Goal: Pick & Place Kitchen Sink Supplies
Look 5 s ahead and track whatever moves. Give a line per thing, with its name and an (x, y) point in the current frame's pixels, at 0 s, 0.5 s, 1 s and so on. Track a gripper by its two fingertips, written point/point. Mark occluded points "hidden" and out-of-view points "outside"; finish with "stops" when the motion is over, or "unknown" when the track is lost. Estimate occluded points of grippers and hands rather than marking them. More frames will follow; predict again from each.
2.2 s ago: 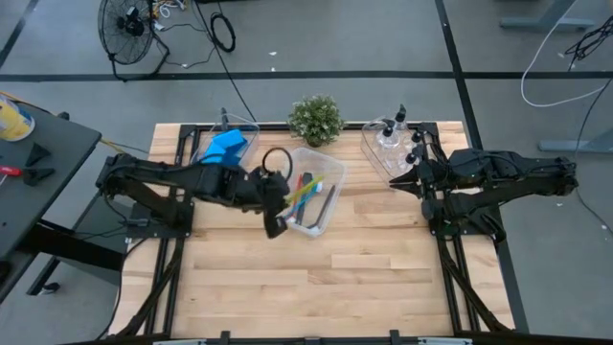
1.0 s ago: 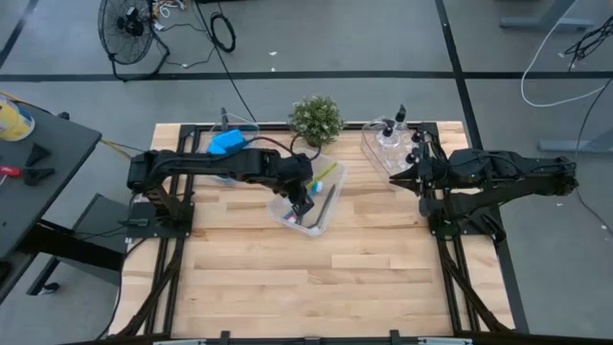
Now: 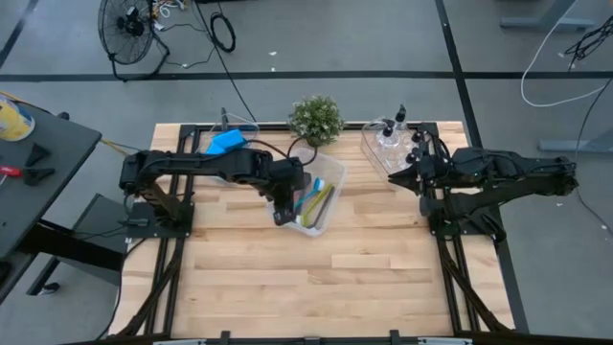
robot's left gripper: (292, 199)/(293, 205) (281, 198)/(281, 200) (255, 172)/(255, 173) (234, 156)/(234, 157) (234, 151)/(234, 152) (233, 145)/(233, 146) stops
robot's right gripper: (388, 181)/(388, 178) (382, 178)/(382, 175) (372, 167)/(373, 165) (382, 170)/(383, 168) (383, 167)/(384, 165) (381, 177)/(382, 175) (383, 174)/(384, 172) (383, 175)/(383, 172) (383, 189)/(383, 186) (384, 200)/(383, 197) (384, 208)/(384, 205)

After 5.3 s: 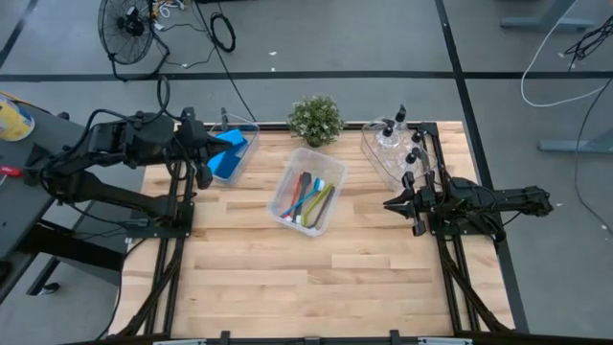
robot's left gripper: (232, 144)/(233, 146) (232, 144)/(233, 146) (232, 144)/(233, 146) (233, 143)/(234, 144) (239, 143)/(240, 144) (238, 170)/(238, 171) (233, 184)/(233, 185) (227, 186)/(227, 187) (230, 193)/(229, 194) (236, 200)/(236, 201) (238, 200)/(238, 201)

